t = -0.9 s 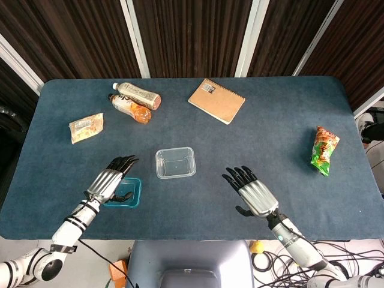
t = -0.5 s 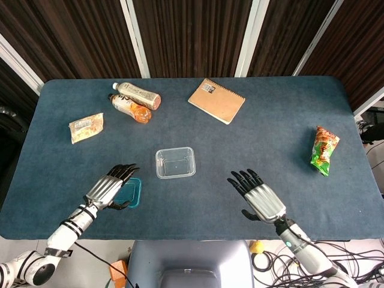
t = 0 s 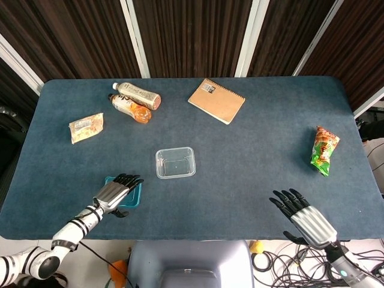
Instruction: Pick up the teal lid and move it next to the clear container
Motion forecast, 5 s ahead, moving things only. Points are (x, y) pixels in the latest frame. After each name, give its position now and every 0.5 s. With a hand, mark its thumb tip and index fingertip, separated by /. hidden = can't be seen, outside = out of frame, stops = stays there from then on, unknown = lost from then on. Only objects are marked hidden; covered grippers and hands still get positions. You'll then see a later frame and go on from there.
teal lid: (122, 192) (122, 192) (122, 192) (122, 192) (122, 193) (121, 193) (120, 188) (124, 177) (147, 165) (165, 152) (163, 147)
left robot hand: (128, 213)/(144, 180) (120, 211)/(134, 177) (119, 211)/(133, 178) (121, 209)/(131, 177) (121, 209)/(132, 178) (117, 210)/(129, 181) (117, 206)/(125, 180) (124, 195)/(128, 171) (148, 184)/(149, 160) (176, 175)/(177, 154) (172, 172)/(170, 157)
right robot hand: (284, 232)/(269, 199) (288, 234)/(273, 200) (289, 234)/(274, 200) (289, 235)/(275, 200) (290, 235)/(275, 200) (288, 236)/(273, 202) (286, 237)/(271, 203) (286, 239)/(271, 204) (287, 241)/(272, 206) (288, 239)/(275, 204) (289, 239)/(276, 204)

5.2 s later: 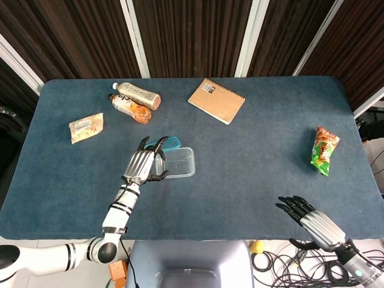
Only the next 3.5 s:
teal lid: (163, 146) (163, 146) (163, 146) (163, 146) (160, 144) (156, 145) (148, 152) (141, 155)
left robot hand: (168, 171)/(165, 160) (148, 164)/(145, 131) (152, 161)/(151, 131) (155, 157)/(153, 133) (157, 154)/(156, 135) (156, 153)/(157, 138) (138, 154)/(142, 140) (117, 166)/(118, 143)
right robot hand: (289, 239)/(275, 205) (289, 242)/(274, 207) (290, 243)/(275, 208) (292, 244)/(277, 208) (292, 244)/(277, 208) (292, 244)/(277, 208) (290, 245)/(275, 210) (288, 246)/(271, 212)

